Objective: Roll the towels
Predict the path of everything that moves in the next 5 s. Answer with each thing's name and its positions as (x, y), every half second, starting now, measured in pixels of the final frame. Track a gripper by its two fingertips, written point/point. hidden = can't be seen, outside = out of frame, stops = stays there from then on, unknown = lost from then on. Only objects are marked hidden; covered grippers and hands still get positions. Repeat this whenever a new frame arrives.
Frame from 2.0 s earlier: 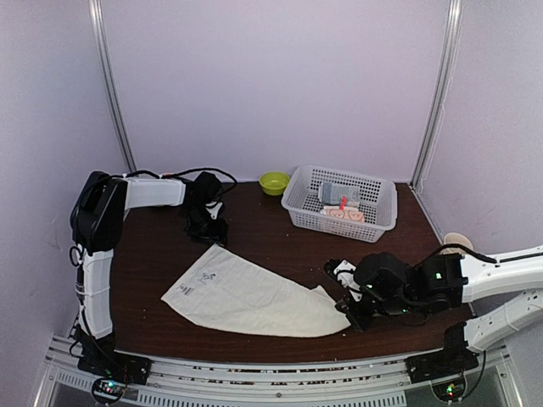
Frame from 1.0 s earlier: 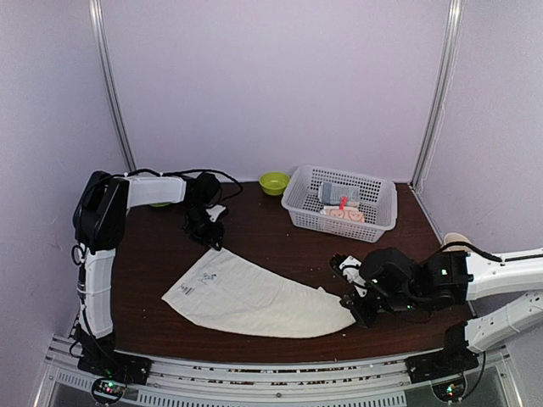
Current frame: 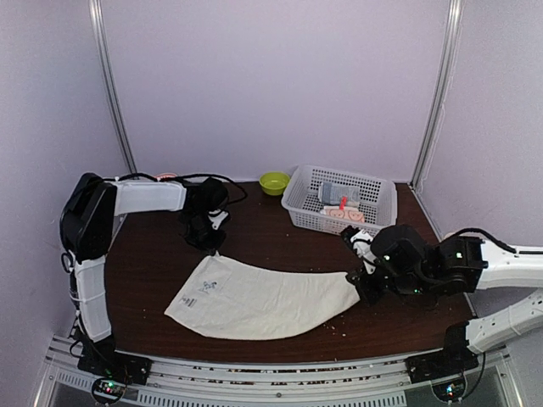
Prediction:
white towel with blue print: (257, 301) (281, 256) (282, 281) (287, 280) (287, 280) (288, 286) (289, 290) (289, 293) (288, 282) (283, 269) (284, 289)
robot's left gripper: (213, 253)/(213, 253) (179, 203)/(179, 203) (161, 219)/(161, 219) (200, 245)/(200, 245) (201, 248)/(201, 248) (197, 268)/(197, 268) (200, 279)/(200, 279) (200, 289)/(200, 289) (191, 246)/(191, 246) (147, 234)/(147, 234) (203, 253)/(203, 253)
robot's right gripper: (348, 277)/(348, 276) (370, 225)/(370, 225) (386, 221)/(387, 220) (365, 243)/(366, 243) (362, 243)/(363, 243) (369, 259)/(369, 259) (371, 273)/(371, 273) (370, 278)/(370, 278) (379, 244)/(379, 244) (409, 227)/(409, 227) (369, 241)/(369, 241)

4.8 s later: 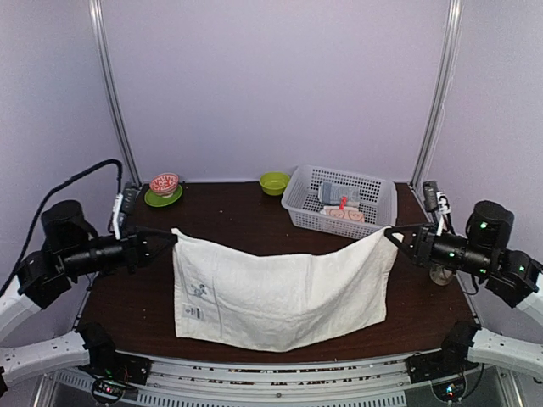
white towel with blue print: (282, 293) (288, 282) (289, 288) (289, 293) (289, 299) (288, 302) (287, 302) stops
robot's left gripper: (177, 238)/(177, 238) (202, 246)/(202, 246) (196, 262)/(196, 262) (196, 269)/(196, 269) (194, 280)/(194, 280) (196, 292)/(196, 292) (180, 285)/(197, 286) (217, 273)/(221, 273) (225, 290)/(227, 290) (224, 296)/(225, 296) (220, 298)/(220, 298)
robot's right gripper: (385, 232)/(385, 232) (367, 247)/(367, 247) (370, 253)/(370, 253) (371, 267)/(371, 267) (372, 274)/(372, 274) (372, 282)/(372, 282) (365, 280)/(385, 282) (361, 282)/(370, 282) (376, 303)/(383, 305) (378, 315)/(381, 315) (377, 316)/(377, 316)

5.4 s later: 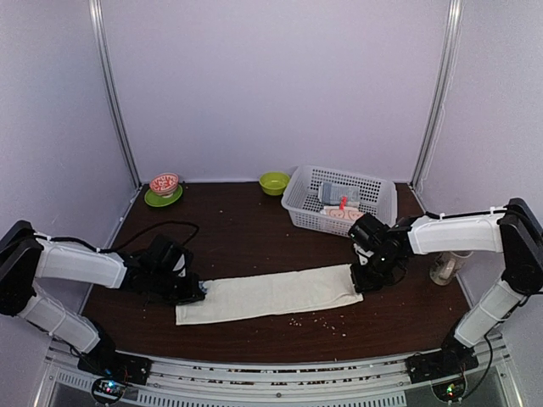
robot's left gripper: (202, 298)/(202, 298) (197, 294)/(210, 292) (196, 284)/(212, 281) (196, 287)/(211, 285) (196, 288)/(212, 285) (196, 292)/(211, 290) (197, 294)/(212, 292) (195, 284)/(211, 282) (191, 286)/(201, 285) (200, 287)/(208, 285) (194, 283)/(211, 281)
robot's right gripper: (359, 290)/(359, 290) (364, 278)/(378, 277) (349, 274)/(359, 276) (348, 287)/(355, 288) (350, 289)/(352, 289) (355, 283)/(355, 283) (358, 300)/(358, 300) (350, 292)/(363, 293) (330, 286)/(340, 287) (346, 274)/(355, 276) (361, 263)/(376, 267)

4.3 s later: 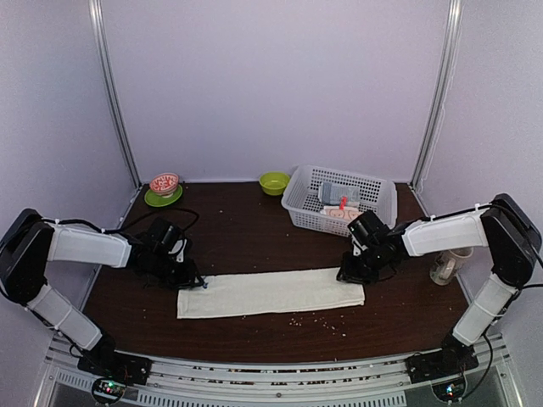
white towel with blue print: (271, 293) (275, 294) (279, 294) (279, 294) (280, 294) (284, 292) (272, 291) (257, 298) (255, 298) stops
robot's left gripper: (194, 285)/(202, 284) (201, 290)/(215, 288) (197, 271)/(214, 269) (198, 276)/(214, 274) (199, 278)/(215, 277) (201, 282)/(216, 281) (198, 281)/(213, 279) (183, 290)/(198, 287) (181, 292)/(195, 289) (178, 293)/(193, 291) (178, 296)/(192, 294)
robot's right gripper: (339, 278)/(347, 280) (354, 271)/(368, 274) (367, 284)/(382, 289) (361, 287)/(373, 290) (365, 293)/(365, 293) (371, 262)/(372, 262) (311, 265)/(312, 265) (251, 292)/(252, 291) (236, 291)/(237, 290) (230, 296)/(231, 296) (223, 301)/(224, 301)

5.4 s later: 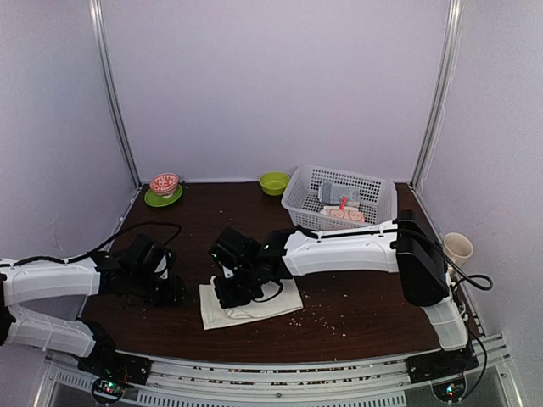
robot's left gripper: (180, 300)/(191, 298) (192, 298)/(202, 296) (203, 300)/(203, 300) (203, 300)/(203, 300) (196, 301)/(199, 300) (188, 304)/(190, 303) (202, 275)/(206, 274) (207, 294)/(207, 294) (206, 293)/(214, 292) (217, 283)/(227, 283) (213, 309)/(217, 309)
robot's right gripper: (222, 304)/(223, 304) (221, 304)/(222, 303) (219, 301)/(220, 301) (215, 303)/(216, 303) (206, 309)/(222, 306) (257, 275)/(277, 270) (284, 301)/(301, 294) (291, 299)/(307, 294) (285, 273)/(300, 272) (261, 271)/(270, 272) (274, 268)/(283, 271)

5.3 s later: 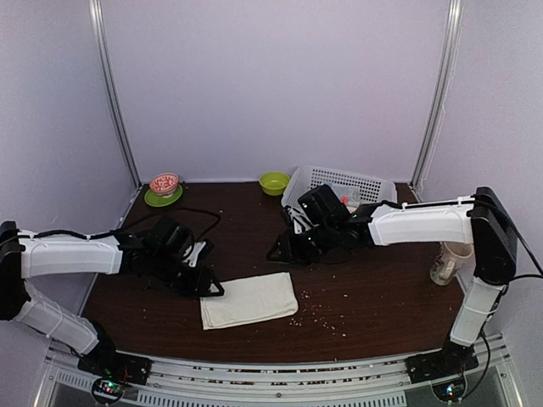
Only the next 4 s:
white towel with blue print: (249, 301) (249, 301) (254, 302) (249, 302) (261, 300) (277, 299) (294, 297) (290, 298) (281, 299)
robot's left gripper: (211, 293)/(223, 293) (219, 289)/(227, 289) (216, 297)/(220, 297) (210, 273)/(223, 273) (211, 279)/(224, 279) (217, 292)/(228, 293) (250, 276)/(261, 276) (259, 288)/(269, 288) (260, 292)/(270, 292)
robot's right gripper: (267, 260)/(276, 262) (281, 311)/(288, 311) (288, 313)/(297, 313) (296, 296)/(309, 299) (289, 303)/(299, 306) (308, 303)/(308, 303) (335, 287)/(336, 286) (326, 294)/(327, 294) (314, 296)/(315, 296)

